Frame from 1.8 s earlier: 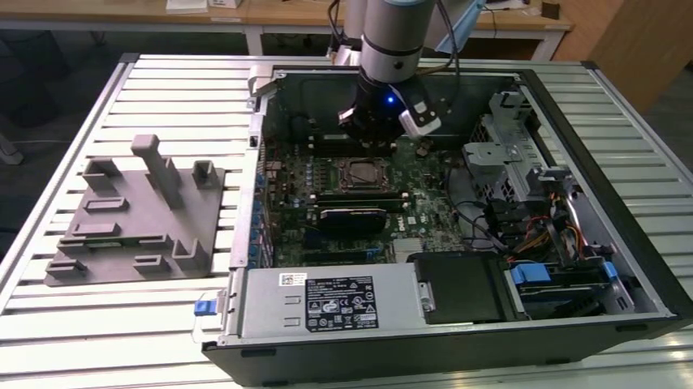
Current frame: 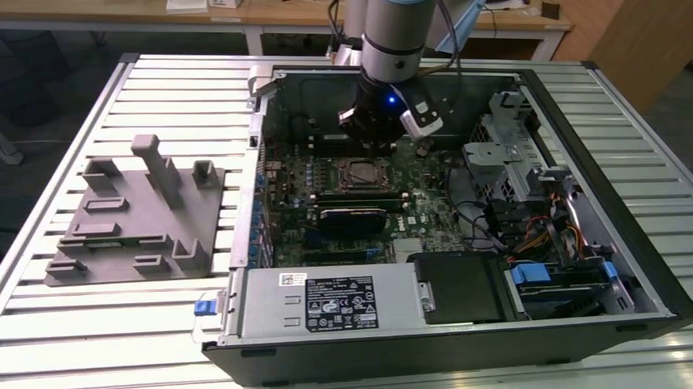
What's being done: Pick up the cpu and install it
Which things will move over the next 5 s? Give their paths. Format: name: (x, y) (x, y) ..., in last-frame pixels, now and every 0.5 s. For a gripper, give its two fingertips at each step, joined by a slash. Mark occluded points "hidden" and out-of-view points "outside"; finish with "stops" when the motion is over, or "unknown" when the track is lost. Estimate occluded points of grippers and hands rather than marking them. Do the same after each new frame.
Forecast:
gripper: (371, 158)/(370, 158) (371, 153)/(371, 153) (372, 155)/(371, 155) (372, 158)/(372, 158) (373, 162)/(372, 162) (373, 162)/(373, 162) (374, 158)/(374, 158) (374, 161)/(374, 162) (375, 167)/(375, 167) (376, 172)/(376, 172) (373, 174)/(373, 174)

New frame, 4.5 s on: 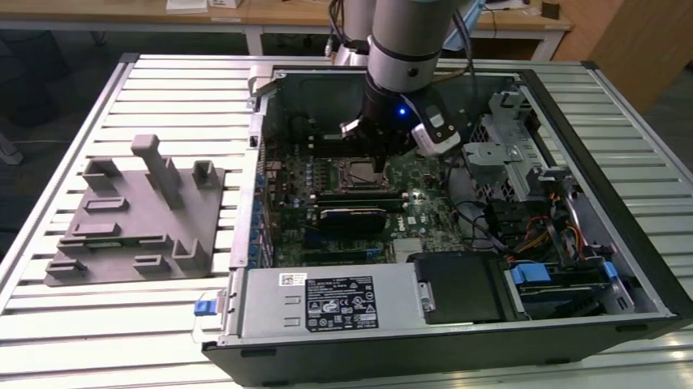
gripper: (376, 172)/(376, 172) (373, 174)/(373, 174) (370, 177)/(370, 177) (364, 180)/(364, 180) (360, 181)/(359, 181) (358, 184)/(357, 184) (356, 187)/(355, 187) (353, 190)/(353, 190) stops

